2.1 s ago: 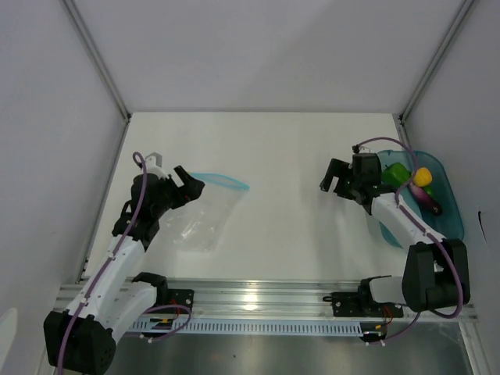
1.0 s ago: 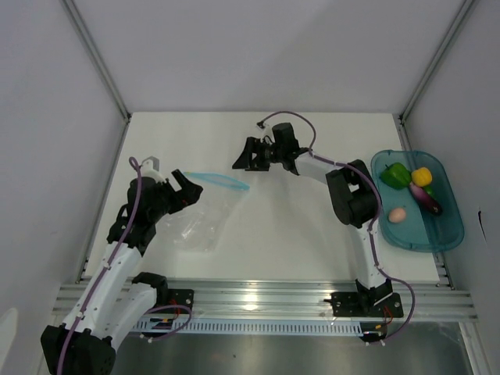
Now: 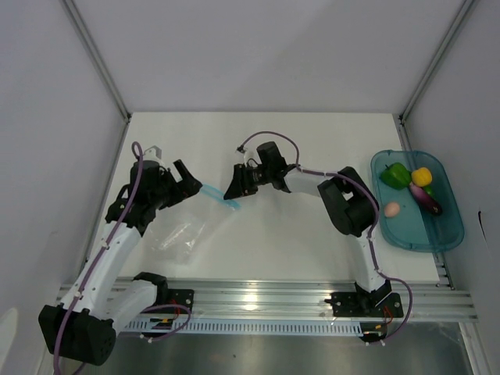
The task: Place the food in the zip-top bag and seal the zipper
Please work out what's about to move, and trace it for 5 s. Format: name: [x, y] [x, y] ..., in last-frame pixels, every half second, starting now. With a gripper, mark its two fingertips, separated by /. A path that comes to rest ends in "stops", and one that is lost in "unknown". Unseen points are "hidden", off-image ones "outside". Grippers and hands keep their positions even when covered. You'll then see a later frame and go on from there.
clear zip-top bag with blue zipper: [191, 221] [190, 221] [182, 224] [188, 210] [191, 217] [195, 215] [205, 212] [214, 218] [223, 216] [233, 213] [237, 213]
robot's left gripper: [177, 195]/[200, 184] [176, 197]/[199, 186] [173, 201]/[197, 188] [181, 193]/[205, 180] [193, 196]/[218, 183] [206, 195]/[230, 183] [211, 200]/[233, 191] [227, 196]/[227, 196] [232, 195]/[232, 195] [237, 194]/[237, 194] [240, 194]/[240, 194]
robot's right gripper: [225, 198]/[229, 198] [221, 202]/[227, 201] [215, 207]/[215, 207] [216, 198]/[216, 198] [226, 208]/[226, 208] [224, 213]/[224, 213] [228, 203]/[228, 203] [234, 204]/[235, 203] [254, 202]/[281, 191] [361, 164]/[386, 179] [388, 187]/[408, 208]

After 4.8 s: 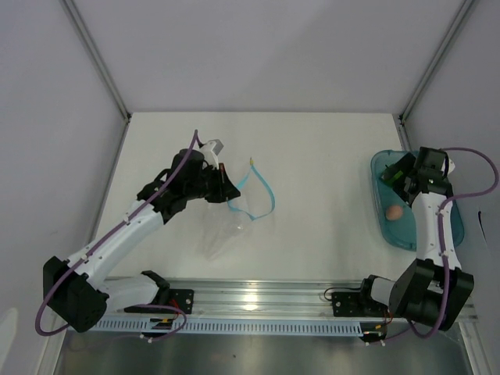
clear zip-top bag with blue zipper: [237, 213] [238, 213] [244, 218] stops
brown egg: [395, 213] [395, 213] [394, 213] [390, 211] [390, 208] [346, 184] [288, 189] [233, 219] [222, 231] stops
robot's left gripper: [240, 193]/[240, 193] [240, 193]/[240, 193] [247, 199]/[247, 199] [248, 198]/[248, 198] stops
robot's right gripper: [387, 180]/[407, 200] [388, 196]/[406, 217] [386, 200]/[403, 219] [385, 201]/[399, 215] [389, 201]/[398, 209] [353, 166]/[364, 172] [271, 178]/[282, 177] [252, 187]/[275, 183] [312, 156]/[338, 162] [377, 165]/[404, 172] [403, 191]/[429, 195]

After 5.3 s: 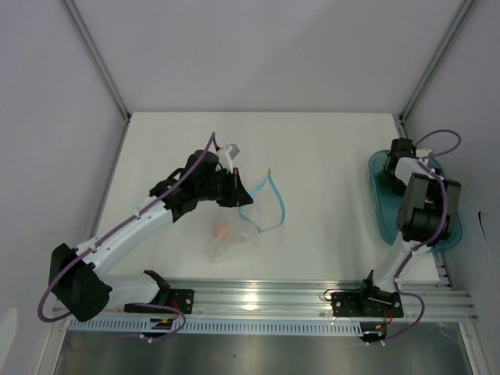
clear zip-top bag with blue zipper: [247, 220] [247, 220] [246, 222] [246, 222] [247, 222] [248, 222] [250, 222] [252, 221] [254, 220] [260, 219] [264, 217]
brown egg: [221, 230] [220, 229] [218, 229] [218, 229] [219, 229] [220, 228] [222, 228] [225, 229] [229, 229] [243, 237] [246, 237]
green bell pepper: [391, 177] [390, 175] [391, 173] [387, 174] [382, 176] [379, 177] [374, 177] [349, 165] [324, 153] [275, 199] [271, 216]
yellow fruit: hidden hidden hidden [417, 166] hidden hidden hidden hidden [404, 163] stops
robot's left gripper: [252, 200]/[252, 200] [255, 202]/[255, 202] [256, 205]/[256, 205] [257, 205]/[257, 205] [257, 206]/[257, 206] [259, 207]/[259, 207] [261, 205]/[261, 205] [261, 206]/[261, 206] [262, 203]/[262, 203] [263, 199]/[263, 199] [264, 197]/[264, 197]
robot's right gripper: [410, 197]/[434, 202] [413, 201]/[437, 206] [416, 200]/[440, 206] [402, 194]/[425, 200] [389, 185]/[413, 192] [371, 163]/[394, 174] [368, 173]/[388, 182] [373, 168]/[390, 177] [320, 142]/[339, 144] [256, 197]/[273, 192] [264, 213]/[283, 208]

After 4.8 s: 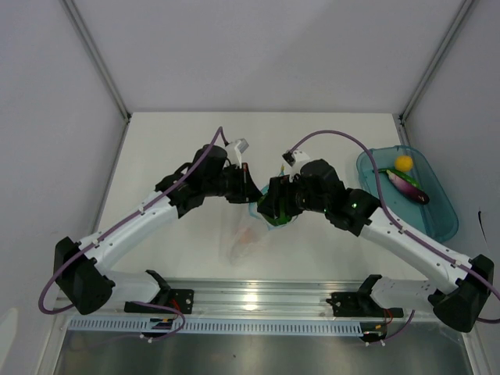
green bell pepper: [274, 210] [267, 222] [262, 228] [261, 230] [259, 233] [256, 238] [256, 239] [256, 239] [256, 239] stops
robot's right gripper: [259, 209]/[277, 203] [264, 211]/[289, 204] [305, 158]/[333, 162] [374, 138]/[396, 158] [389, 153]/[411, 167] [393, 159]/[414, 171] [398, 156]/[418, 168] [399, 160]/[414, 168] [400, 161]/[412, 167] [404, 157]/[416, 164] [379, 145]/[394, 151]

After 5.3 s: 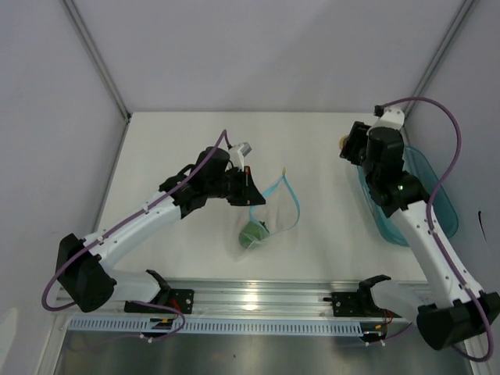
clear zip-top bag with blue zipper: [267, 216] [266, 219] [261, 226] [256, 232] [254, 231] [251, 233] [253, 233] [258, 230] stops
green bell pepper: [254, 234] [253, 237] [249, 243] [243, 248] [243, 250] [242, 253] [242, 254] [244, 252] [246, 252] stops
yellow fruit: [348, 144] [283, 206] [269, 229] [257, 228] [253, 230] [252, 233] [253, 233] [256, 231] stops
robot's left gripper: [265, 202]/[265, 202] [263, 205]/[263, 205] [257, 211]/[257, 211] [251, 222]/[251, 222] [245, 219]/[245, 219] [242, 224]/[242, 224] [244, 223]/[244, 223] [252, 217]/[252, 217] stops
robot's right gripper: [346, 141]/[363, 145] [275, 216]/[288, 210] [270, 229]/[287, 221] [275, 204]/[303, 196] [324, 155]/[354, 164] [379, 159]/[401, 182] [394, 180]/[407, 203] [408, 184]/[417, 207] [410, 186]/[417, 208] [408, 193]/[414, 208] [407, 195]/[411, 203]

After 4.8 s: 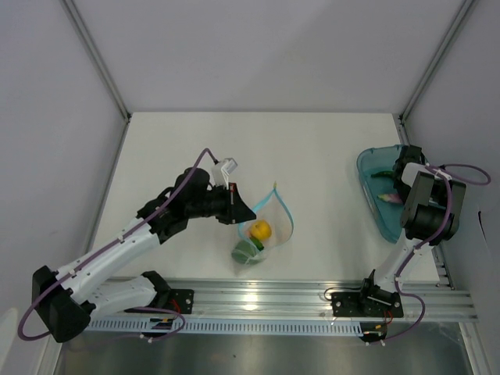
clear zip-top bag with blue zipper: [262, 228] [260, 229] [259, 229] [258, 228] [257, 223] [256, 220] [255, 219] [255, 220] [258, 224] [261, 221] [262, 222]
brown egg: [252, 233] [249, 234] [247, 233] [246, 233] [242, 229] [237, 228] [229, 232] [230, 237] [237, 247] [243, 244] [243, 245]
green bell pepper: [248, 251] [247, 251] [246, 250] [246, 249] [244, 244] [243, 244] [240, 244] [244, 245] [255, 251] [253, 249] [256, 253]
yellow fruit: [260, 230] [260, 230] [258, 229] [258, 228] [254, 223] [251, 219] hidden [241, 230] [241, 232] [253, 228] [252, 227]
purple eggplant: [405, 199] [391, 171] [360, 160] [308, 193] [274, 214] [269, 215] [264, 214] [263, 214] [263, 219] [264, 227] [266, 232]
robot's left gripper: [256, 216]/[256, 216] [251, 218]/[251, 218] [252, 217]/[252, 217] [252, 215]/[252, 215] [250, 211]/[250, 211] [248, 207]/[248, 207] [251, 210]/[251, 210] stops
robot's right gripper: [409, 197]/[413, 205] [397, 171]/[404, 180] [341, 146]/[352, 151] [280, 185]/[288, 183] [262, 209]/[272, 210] [254, 213]/[264, 217] [258, 205]/[268, 210] [254, 211]/[265, 214] [249, 207]/[266, 207] [258, 206]/[277, 205] [284, 194]/[303, 195]

